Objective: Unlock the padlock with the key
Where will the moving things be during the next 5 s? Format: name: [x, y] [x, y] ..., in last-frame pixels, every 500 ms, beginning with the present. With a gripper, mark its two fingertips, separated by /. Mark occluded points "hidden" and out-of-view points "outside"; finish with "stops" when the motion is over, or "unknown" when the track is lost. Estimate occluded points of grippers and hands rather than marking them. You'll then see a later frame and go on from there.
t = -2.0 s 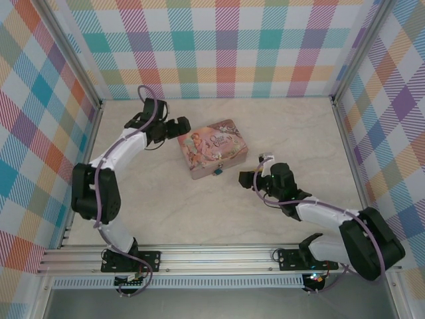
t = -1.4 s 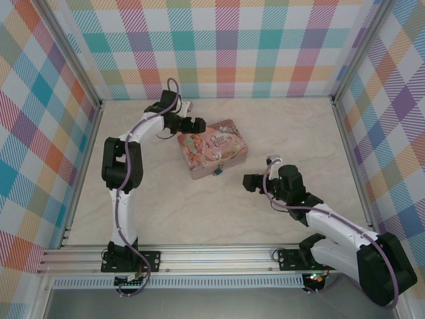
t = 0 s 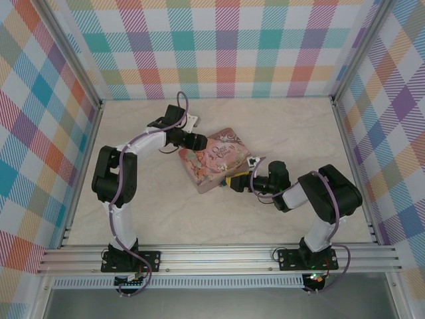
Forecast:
pink illustrated tin box: [216, 160] [216, 160] [216, 160] [216, 160] [216, 160] [213, 161] [211, 159] [211, 157] [209, 158] stops
small blue padlock: [224, 182] [224, 182] [224, 182] [225, 184] [227, 185] [230, 183] [232, 179] [233, 175] [230, 176] stops
small metal key: [220, 186] [220, 186] [221, 187] [223, 189] [227, 191] [230, 191] [231, 186] [231, 182] [228, 184] stops
robot's left gripper: [192, 142]/[205, 145] [192, 142]/[205, 145] [192, 142]/[205, 145] [192, 142]/[205, 145] [192, 142]/[205, 144] [188, 145]/[201, 147] [184, 146]/[198, 148] [182, 144]/[198, 146] [183, 142]/[201, 146] [211, 162]/[226, 166] [211, 173]/[226, 176]
robot's right gripper: [227, 179]/[235, 176] [222, 181]/[228, 178] [222, 180]/[227, 178] [225, 180]/[227, 179] [227, 180]/[227, 180] [232, 177]/[232, 177] [234, 173]/[234, 173] [235, 168]/[235, 168] [231, 171]/[231, 171] stops

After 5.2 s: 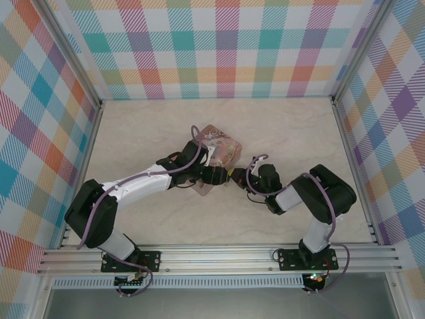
pink illustrated tin box: [207, 159] [202, 160] [197, 161] [193, 158] [191, 157] stops
small blue padlock: [228, 177] [231, 172] [234, 167] [237, 177] [239, 193] [239, 197] stops
small metal key: [226, 185] [229, 179] [232, 174] [236, 185] [240, 201] stops
robot's left gripper: [210, 173]/[225, 177] [207, 174]/[222, 177] [198, 175]/[214, 177] [184, 168]/[203, 169] [177, 148]/[199, 148] [169, 143]/[192, 143] [124, 139]/[150, 132] [115, 162]/[140, 155] [122, 164]/[146, 159] [134, 158]/[157, 157] [139, 151]/[161, 150]
robot's right gripper: [230, 171]/[230, 172] [229, 168]/[229, 168] [237, 159]/[237, 159] [239, 176]/[239, 176] [240, 191]/[240, 191] [237, 189]/[242, 191] [261, 161]/[276, 163] [289, 169]/[312, 173] [283, 156]/[305, 157] [281, 152]/[303, 153] [281, 152]/[302, 153]

